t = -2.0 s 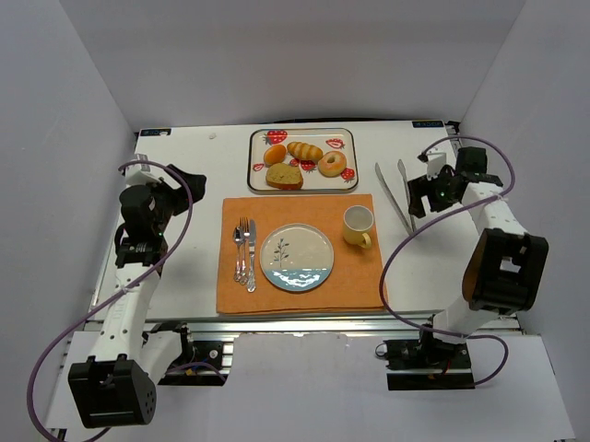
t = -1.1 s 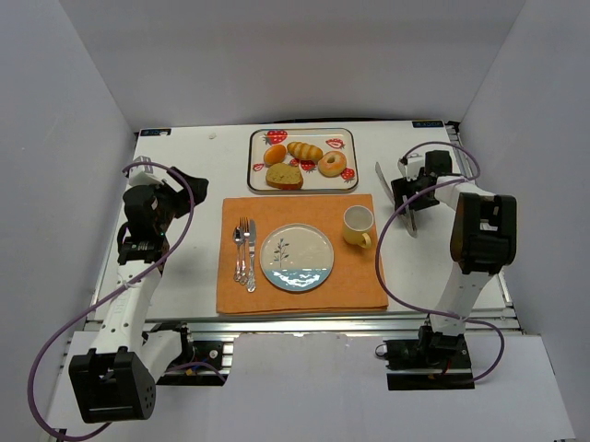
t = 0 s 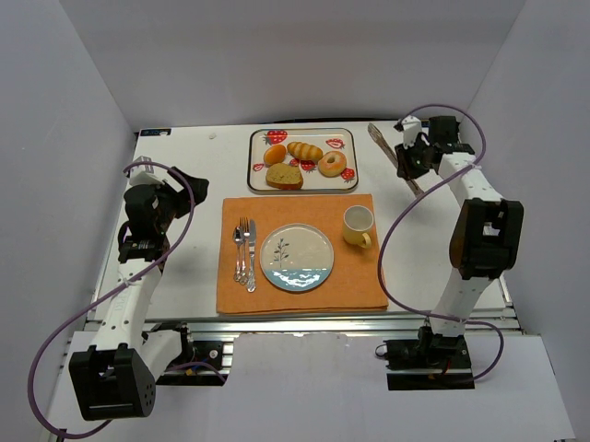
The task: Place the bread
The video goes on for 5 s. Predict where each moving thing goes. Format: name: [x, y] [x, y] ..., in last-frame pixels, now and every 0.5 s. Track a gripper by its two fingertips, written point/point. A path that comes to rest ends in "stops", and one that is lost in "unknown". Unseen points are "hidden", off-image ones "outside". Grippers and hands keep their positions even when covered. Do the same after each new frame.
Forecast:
metal tongs: [395, 159] [367, 160] [352, 164] [353, 164] [352, 164] [352, 168] [352, 169] [346, 179] [328, 213] [322, 249] [321, 249]
bagel: [332, 164] [332, 164] [332, 164] [332, 164] [332, 164] [332, 164] [332, 164] [324, 175] [297, 209] [290, 252] [289, 257]
robot's right gripper: [398, 175]/[403, 171] [372, 171]/[379, 164] [358, 172]/[364, 161] [362, 173]/[367, 162] [361, 174]/[367, 163] [362, 176]/[367, 164] [364, 176]/[367, 168] [365, 162]/[369, 154] [344, 230]/[344, 220] [342, 253]/[341, 243] [342, 255]/[340, 240]

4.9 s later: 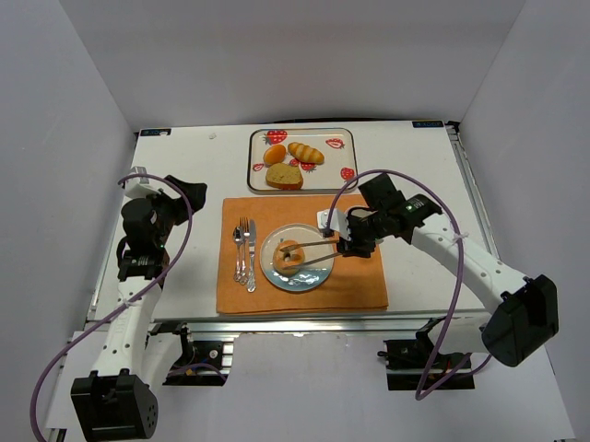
metal tongs: [322, 252] [318, 233] [304, 184] [302, 180] [301, 181] [304, 178] [320, 206] [329, 239] [330, 250] [328, 246] [382, 165]
bread slice: [284, 177] [284, 177] [284, 177] [284, 177] [284, 177] [284, 175] [289, 197] [295, 232] [297, 245] stops
robot's left gripper: [183, 197]/[203, 184] [182, 197]/[203, 184] [182, 198]/[203, 185] [183, 203]/[203, 190] [183, 204]/[203, 190] [183, 204]/[203, 190] [183, 204]/[203, 190] [184, 202]/[204, 189] [184, 203]/[204, 190] [184, 203]/[204, 190] [198, 197]/[198, 197]
robot's right gripper: [342, 255]/[341, 240] [336, 236]/[336, 223] [315, 187]/[317, 176] [315, 186]/[318, 176] [317, 189]/[320, 179] [321, 184]/[322, 180] [345, 216]/[346, 211] [352, 247]/[351, 242] [351, 257]/[350, 243] [345, 240]/[346, 229] [411, 173]/[414, 173]

